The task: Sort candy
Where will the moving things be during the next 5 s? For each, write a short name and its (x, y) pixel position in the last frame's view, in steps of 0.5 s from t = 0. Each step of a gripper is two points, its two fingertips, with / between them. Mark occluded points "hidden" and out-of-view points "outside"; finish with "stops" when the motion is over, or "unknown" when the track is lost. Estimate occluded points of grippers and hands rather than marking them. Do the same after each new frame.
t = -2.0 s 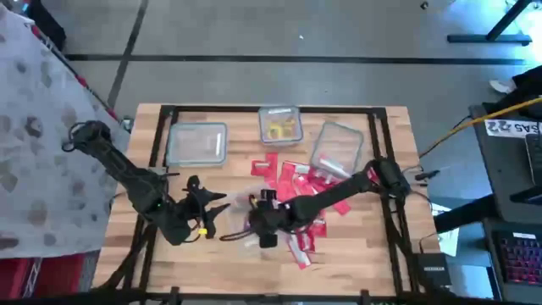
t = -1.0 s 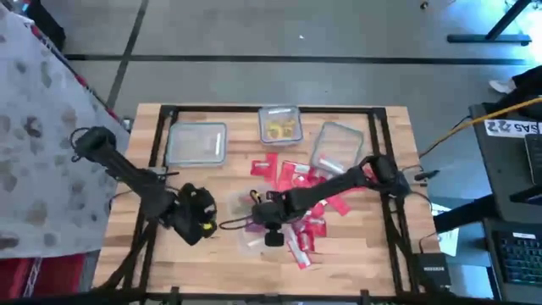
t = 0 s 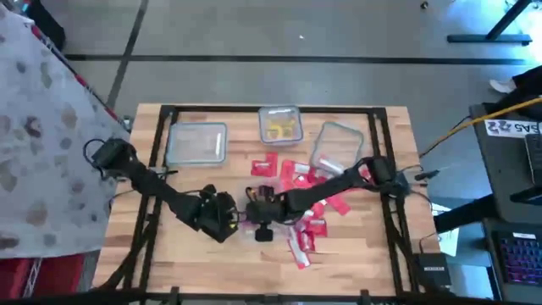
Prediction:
red square candy: (316, 228) hidden hidden hidden hidden (267, 213) hidden hidden (272, 215) stops
robot's right gripper: (253, 215)/(253, 215) (291, 209)/(291, 208) (320, 234)/(325, 226) (322, 234)/(324, 232) (318, 224)/(318, 224) (271, 211)/(271, 211) (272, 216)/(274, 210) (281, 229)/(281, 220) (310, 252)/(312, 243) (309, 258)/(312, 251) (307, 258)/(309, 254)

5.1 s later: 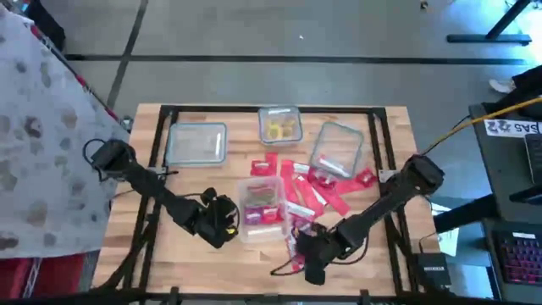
red square candy: hidden (303, 251) hidden hidden (301, 252) hidden (281, 252) hidden (262, 230) stops
robot's right gripper: (304, 261)/(305, 257) (309, 256)/(305, 251) (305, 252)/(299, 247) (302, 253)/(301, 247) (309, 258)/(305, 253) (310, 253)/(308, 250) (295, 251)/(295, 251) (269, 223)/(269, 222) (267, 232)/(267, 227) (282, 229)/(282, 218) (324, 225)/(326, 217)

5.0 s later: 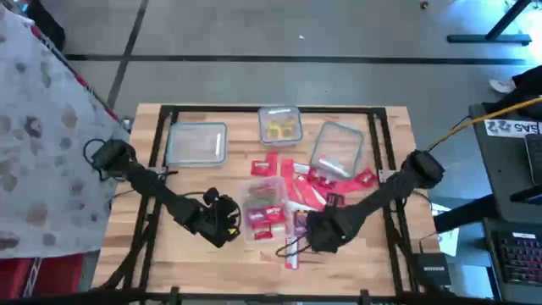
purple square candy: (303, 225) (303, 225) (303, 240) (302, 254) (301, 262) (300, 262) (293, 262) (287, 266) stops
robot's right gripper: (324, 225)/(326, 217) (315, 231)/(315, 224) (313, 233)/(313, 226) (298, 257)/(298, 250) (304, 259)/(300, 252) (303, 257)/(301, 254) (296, 252)/(296, 252) (283, 241)/(283, 241) (293, 266)/(290, 264) (291, 266)/(284, 263) (290, 264)/(287, 263)

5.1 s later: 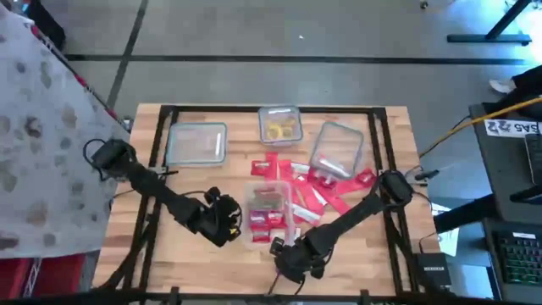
purple square candy: (285, 267) (272, 263) (277, 262) hidden hidden hidden hidden hidden hidden hidden hidden
long pink and white candy packet: (292, 249) hidden (293, 250) (293, 249) (293, 249) (293, 249) (293, 248) (298, 243) (302, 238) (306, 237) (309, 236)
robot's right gripper: (289, 263)/(288, 263) (277, 262)/(277, 262) (275, 228)/(275, 228) (274, 267)/(274, 267) (265, 269)/(265, 269) (270, 265)/(270, 265) (278, 266)/(278, 265) (295, 257)/(295, 257) (313, 242)/(313, 242) (303, 250)/(304, 247) (299, 258)/(305, 247)

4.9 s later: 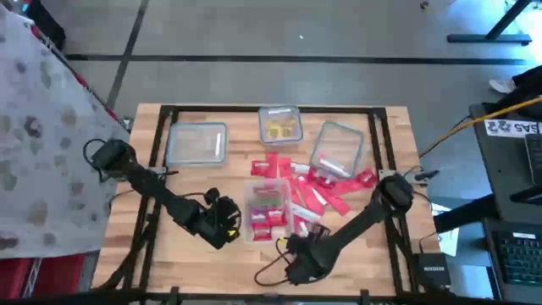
robot's right gripper: (304, 254)/(309, 243) (303, 252)/(305, 249) (314, 236)/(314, 236) (277, 221)/(277, 221) (279, 224)/(277, 223) (279, 220)/(275, 214) (314, 195)/(314, 187) (313, 181)/(315, 175) (311, 178)/(313, 172) (312, 178)/(313, 177) (294, 183)/(294, 183)

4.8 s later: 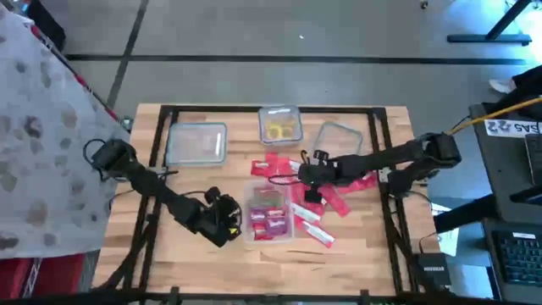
red square candy: hidden hidden (273, 228) (263, 225) (263, 226) (266, 226) (265, 225) hidden hidden hidden (263, 224)
robot's right gripper: (305, 178)/(305, 178) (280, 207)/(280, 207) (272, 230)/(272, 230) (255, 225)/(255, 225) (259, 227)/(259, 226) (265, 229)/(265, 219) (262, 235)/(262, 222) (258, 239)/(259, 228) (261, 234)/(261, 230) (256, 229)/(256, 229) (260, 218)/(260, 218)

